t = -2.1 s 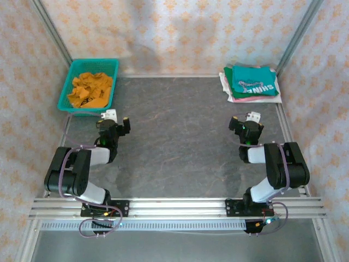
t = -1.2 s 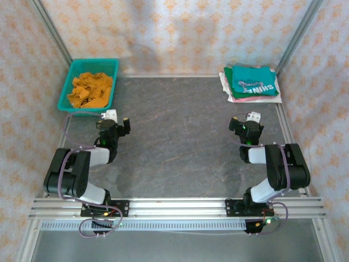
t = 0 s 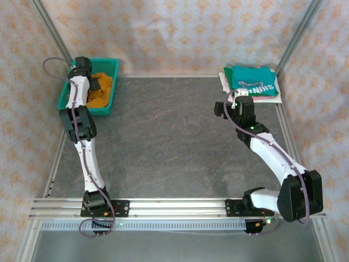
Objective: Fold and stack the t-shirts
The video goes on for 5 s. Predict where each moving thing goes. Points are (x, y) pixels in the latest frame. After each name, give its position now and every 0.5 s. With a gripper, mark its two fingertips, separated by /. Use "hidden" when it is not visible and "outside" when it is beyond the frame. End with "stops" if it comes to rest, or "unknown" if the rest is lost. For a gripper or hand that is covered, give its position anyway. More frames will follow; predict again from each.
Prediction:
orange t-shirt: (91, 91) (92, 91) (81, 62) (121, 84) (161, 106) (167, 112) (166, 111) (166, 111) (166, 111) (167, 111) (170, 111)
robot's left gripper: (75, 91)/(93, 87) (81, 91)/(82, 91) (67, 26)/(68, 26) (119, 15)/(120, 15) (150, 49)/(153, 49) (141, 103)/(153, 102) (140, 126)/(147, 125) (142, 126)/(148, 125) (144, 126)/(149, 126) (146, 127)/(150, 126) (163, 131)/(164, 131)
robot's right gripper: (218, 105)/(238, 102) (219, 106)/(239, 103) (219, 103)/(238, 100) (222, 97)/(243, 95) (223, 98)/(244, 97) (200, 118)/(217, 114) (175, 149)/(184, 142) (172, 145)/(180, 139) (172, 140)/(178, 136) (172, 136)/(179, 132) (174, 137)/(181, 133)

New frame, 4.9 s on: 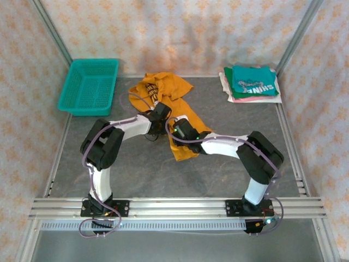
orange t-shirt: (170, 111) (170, 112) (162, 118) (161, 119) (159, 116) (155, 118) (152, 123) (151, 124) (150, 124) (152, 123) (161, 120)
robot's left gripper: (161, 131)/(166, 130) (160, 134)/(160, 134) (146, 136)/(146, 136) (145, 140)/(145, 140) (137, 140)/(137, 140) (126, 139)/(126, 139) (112, 140)/(112, 140) (112, 143)/(112, 143) (114, 144)/(114, 144) (110, 142)/(110, 142) (97, 130)/(97, 130)
robot's right gripper: (174, 137)/(181, 133) (182, 135)/(189, 131) (180, 150)/(187, 143) (167, 162)/(172, 155) (181, 141)/(181, 141) (186, 135)/(186, 134) (190, 135)/(191, 135) (182, 151)/(188, 146) (177, 153)/(183, 146) (184, 137)/(184, 137) (202, 118)/(202, 118)

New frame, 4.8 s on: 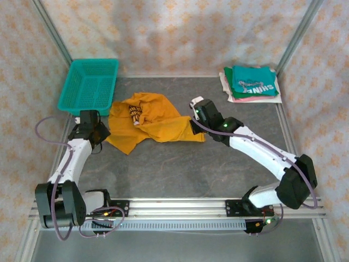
orange t-shirt: (153, 122) (173, 116) (171, 118) (169, 120) (167, 122) (166, 118) (158, 120) (147, 124) (165, 133) (169, 132) (168, 131)
robot's left gripper: (101, 134)/(101, 134) (94, 132)/(94, 132) (101, 135)/(101, 135) (105, 137)/(105, 137) (105, 137)/(105, 137) (101, 130)/(101, 130) (61, 99)/(61, 99) (18, 33)/(18, 33) (120, 47)/(120, 47) (119, 60)/(136, 57) (123, 103)/(137, 100)
robot's right gripper: (194, 119)/(194, 119) (231, 104)/(231, 104) (223, 115)/(232, 114) (216, 139)/(224, 139) (216, 135)/(222, 135) (222, 124)/(223, 124) (250, 104)/(250, 104) (266, 79)/(266, 79) (226, 77)/(227, 77) (220, 70)/(232, 71) (211, 112)/(221, 112)

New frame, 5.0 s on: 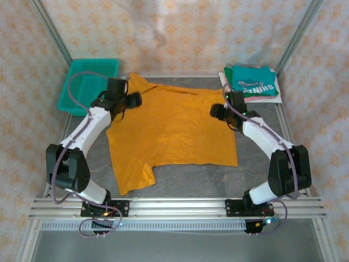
robot's left gripper: (123, 102)/(137, 99) (117, 165)/(127, 160) (115, 185)/(123, 181) (115, 186)/(123, 183) (115, 189)/(122, 187) (120, 192)/(124, 190) (122, 182)/(122, 182) (121, 177)/(121, 177) (120, 176)/(120, 176) (120, 174)/(120, 174) (114, 168)/(114, 168)
robot's right gripper: (211, 112)/(221, 112) (210, 124)/(219, 124) (209, 125)/(218, 124) (209, 125)/(218, 125) (208, 127)/(217, 126) (208, 127)/(217, 127) (214, 128)/(224, 129) (233, 152)/(241, 156) (230, 159)/(238, 164) (234, 163)/(234, 163) (236, 159)/(236, 159)

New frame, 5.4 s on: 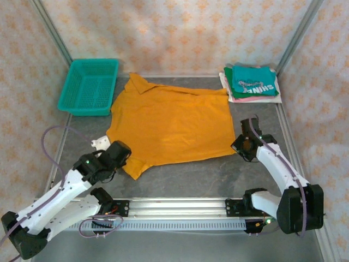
orange t-shirt: (169, 127) (170, 122) (170, 120) (170, 117) stops
robot's left gripper: (113, 157)/(113, 157) (116, 138)/(116, 138) (115, 123)/(115, 123) (118, 116)/(118, 116) (118, 111)/(118, 111) (119, 109)/(119, 109) (121, 107)/(121, 107) (122, 105)/(122, 105) (117, 95)/(128, 97) (116, 121)/(126, 121) (120, 131)/(129, 130)
robot's right gripper: (237, 149)/(237, 149) (238, 144)/(238, 144) (236, 139)/(237, 139) (235, 138)/(235, 138) (233, 131)/(233, 131) (232, 131)/(232, 131) (232, 129)/(232, 129) (232, 126)/(232, 126) (234, 116)/(238, 118) (222, 129)/(226, 130) (219, 133)/(222, 135)

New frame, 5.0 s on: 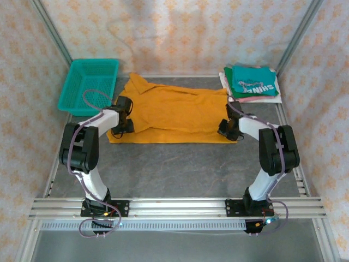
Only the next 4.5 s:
orange t-shirt: (170, 114) (171, 120) (172, 123) stops
robot's left gripper: (120, 131)/(129, 130) (118, 147)/(126, 145) (127, 134)/(136, 131) (137, 137)/(143, 135) (138, 137)/(138, 137) (129, 136)/(135, 134) (136, 141)/(137, 140) (137, 135)/(137, 135) (145, 119)/(145, 119) (156, 110)/(160, 110)
robot's right gripper: (219, 133)/(222, 135) (221, 144)/(225, 145) (220, 132)/(225, 135) (212, 119)/(218, 121) (212, 119)/(217, 121) stops

